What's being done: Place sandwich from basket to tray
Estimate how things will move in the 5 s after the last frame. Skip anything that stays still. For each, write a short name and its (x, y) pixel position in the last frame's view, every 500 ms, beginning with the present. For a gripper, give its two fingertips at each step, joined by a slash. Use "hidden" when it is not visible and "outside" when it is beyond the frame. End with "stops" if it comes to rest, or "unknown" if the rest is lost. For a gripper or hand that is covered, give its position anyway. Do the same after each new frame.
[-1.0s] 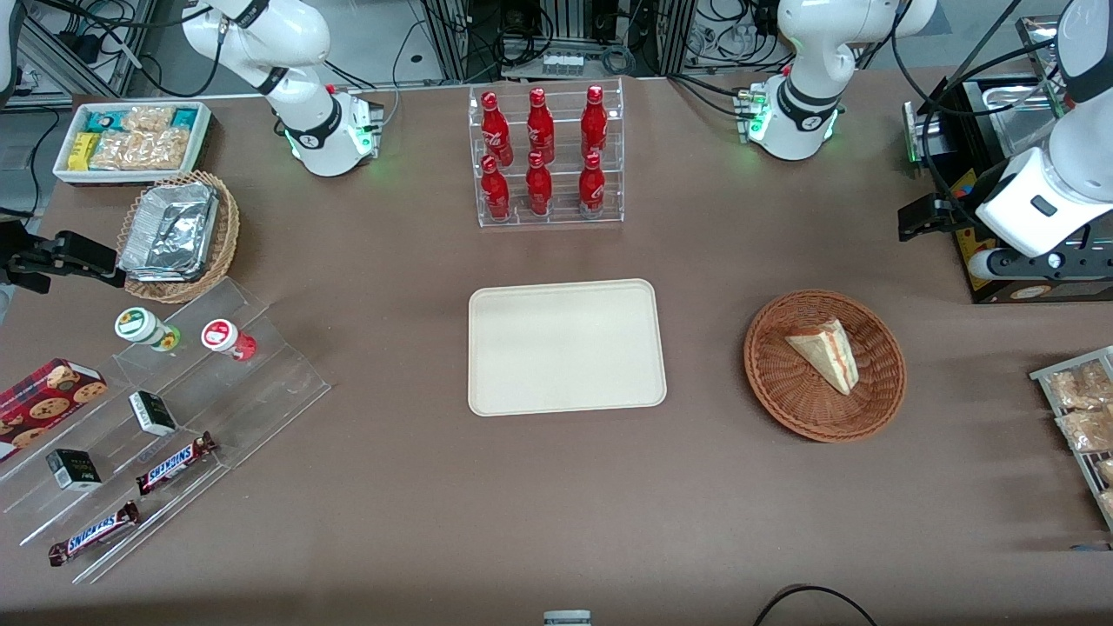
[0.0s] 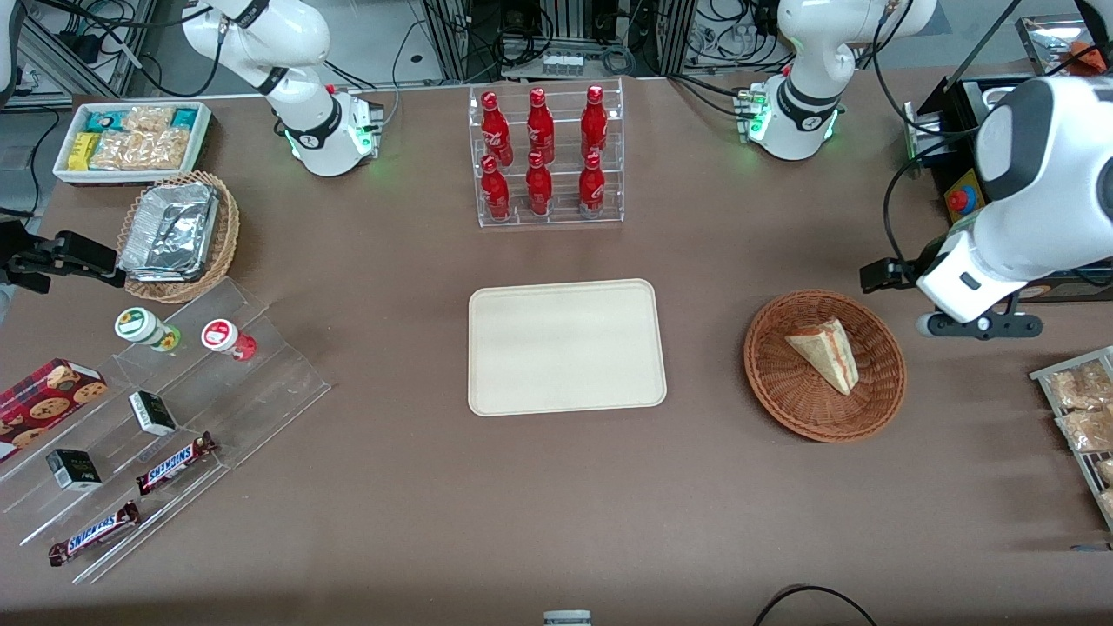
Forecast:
triangular sandwich: (828, 353) (828, 353) (828, 353) (828, 353) (828, 353) (828, 353) (828, 341) (760, 331) (657, 327) (590, 331) (562, 340)
gripper: (867, 287)/(929, 287) (842, 313)/(897, 311) (834, 328)/(879, 308) (829, 344)/(865, 315) (822, 355)/(855, 324) (812, 358)/(838, 331) (821, 337)/(832, 326) (756, 312)/(766, 308) (645, 300)/(655, 299) (573, 306)/(583, 306) (550, 323)/(559, 322)

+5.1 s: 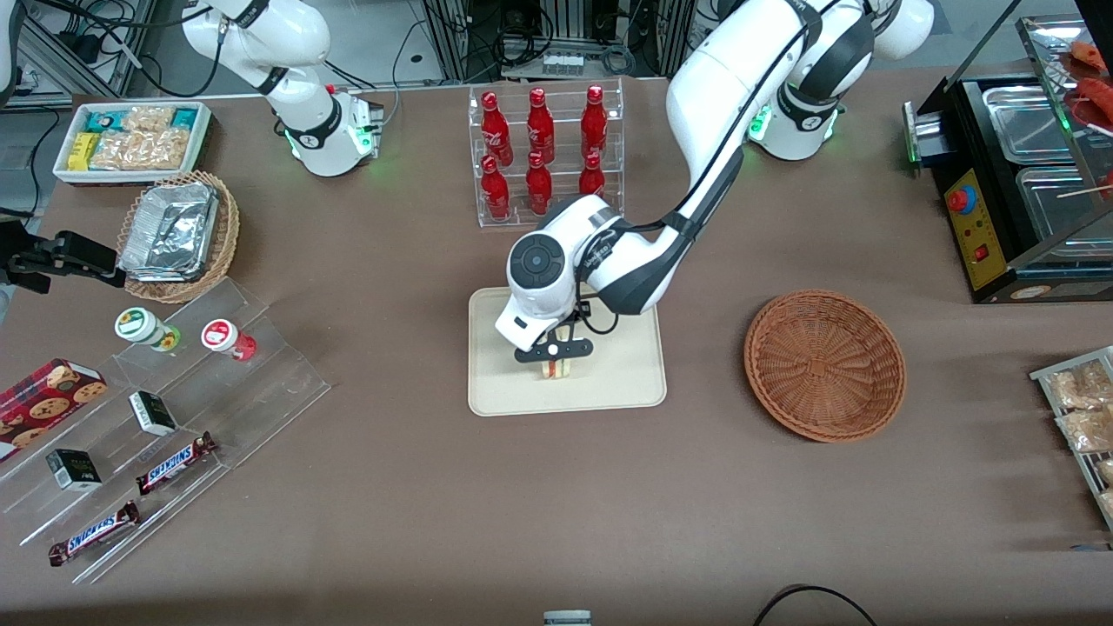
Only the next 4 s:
gripper: (550, 325)/(560, 324) (552, 327)/(561, 325) (546, 331)/(567, 327) (528, 328)/(575, 319) (556, 316)/(610, 312) (649, 326)/(707, 328) (741, 308)/(802, 315) (819, 267)/(882, 271) (874, 228)/(941, 230)

